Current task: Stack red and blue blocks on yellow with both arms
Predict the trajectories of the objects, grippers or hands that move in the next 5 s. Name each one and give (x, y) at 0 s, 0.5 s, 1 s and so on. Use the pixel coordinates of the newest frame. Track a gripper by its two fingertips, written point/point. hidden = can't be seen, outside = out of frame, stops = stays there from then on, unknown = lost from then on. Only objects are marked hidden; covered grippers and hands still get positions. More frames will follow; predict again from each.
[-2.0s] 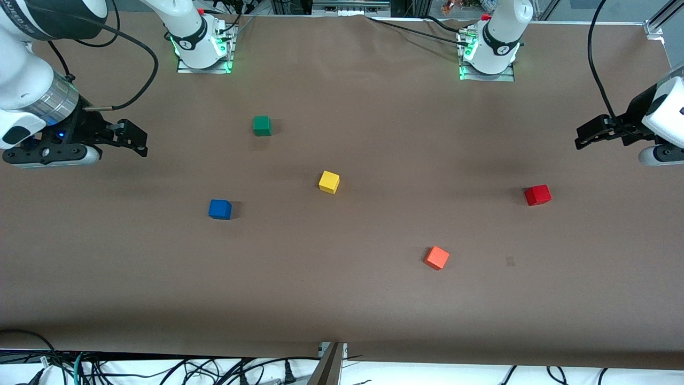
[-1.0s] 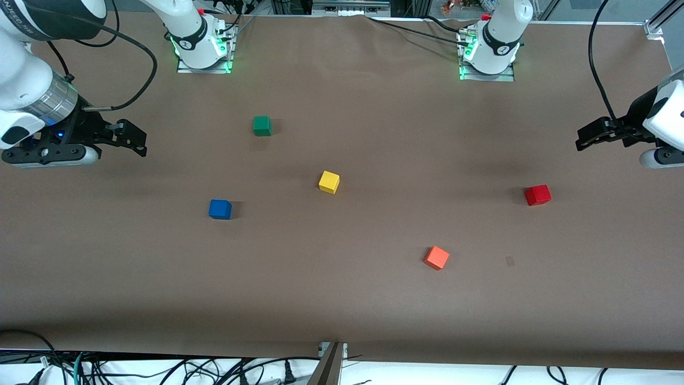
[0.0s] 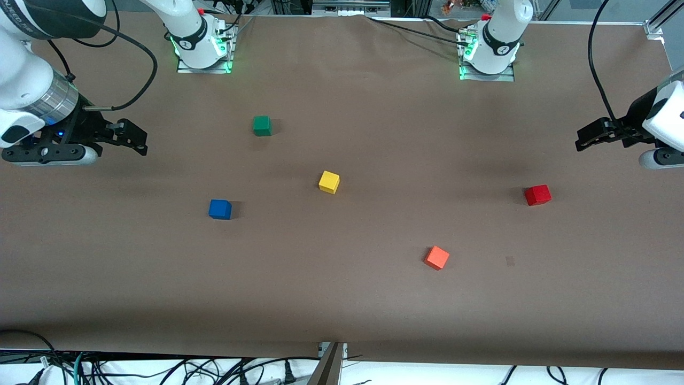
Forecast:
red block: (538, 195) (538, 195) (538, 195) (538, 195) (538, 195) (538, 195) (538, 195) (537, 196) (512, 208) hidden hidden
robot's left gripper: (578, 147)/(622, 143) (570, 158)/(612, 155) (555, 187)/(592, 183) (544, 202)/(573, 196) (530, 193)/(557, 189) (527, 193)/(553, 189) (525, 195)/(551, 191) (529, 195)/(544, 193) (516, 206)/(532, 206) (452, 204)/(469, 206) (364, 185)/(381, 187)

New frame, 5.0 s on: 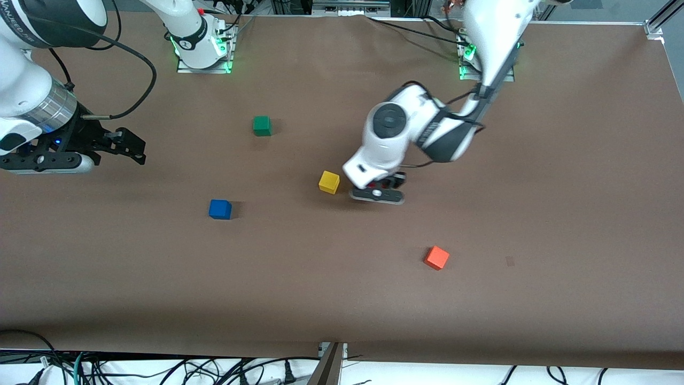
robot's left gripper: (366, 186)/(384, 188) (334, 178)/(351, 181) (323, 168)/(339, 172) (320, 171)/(336, 174) (318, 172)/(334, 175) (318, 173)/(339, 179) (321, 179)/(350, 185) (354, 201)/(389, 203) (431, 222)/(472, 214) (526, 209)/(569, 200) (571, 196)/(616, 187)
robot's right gripper: (100, 162)/(141, 161) (100, 162)/(141, 161) (103, 157)/(144, 157) (104, 157)/(144, 157) (105, 160)/(146, 158) (125, 164)/(166, 161) (137, 173)/(175, 171) (150, 176)/(188, 173) (164, 183)/(199, 180) stops

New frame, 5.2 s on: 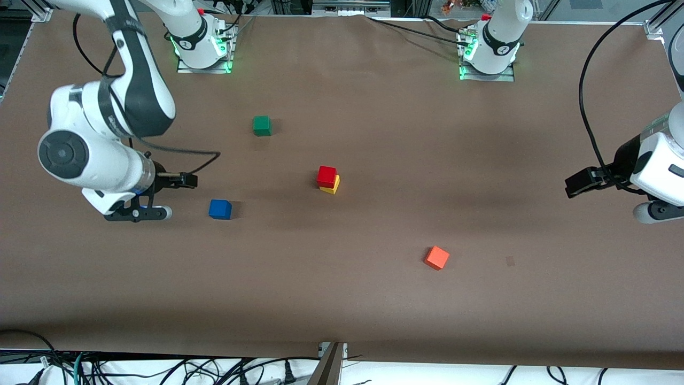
blue block: (220, 210) (220, 210) (220, 210) (222, 208) (224, 206) (233, 201) (275, 179) (307, 172) (324, 170) stops
robot's left gripper: (569, 192)/(614, 184) (571, 173)/(619, 170) (579, 158)/(624, 155) (582, 146)/(626, 143) stops
robot's right gripper: (157, 185)/(191, 185) (184, 202)/(213, 204) (195, 207)/(224, 210) (202, 211)/(229, 214) (210, 212)/(226, 214) (217, 204)/(234, 205) (260, 182)/(279, 184) (303, 173)/(321, 175) (311, 173)/(329, 176) stops

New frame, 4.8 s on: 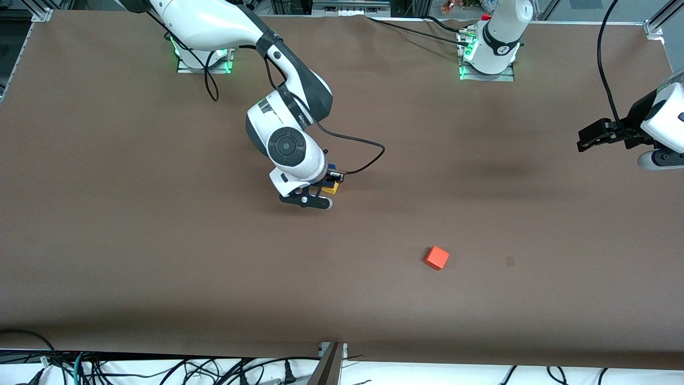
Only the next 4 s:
robot's right gripper: (315, 177)/(332, 179) (316, 176)/(334, 179) (311, 176)/(336, 181) (299, 184)/(328, 191) (247, 182)/(279, 194) (162, 152)/(202, 160) (80, 119)/(120, 120) (81, 104)/(122, 104) (76, 109)/(119, 108)

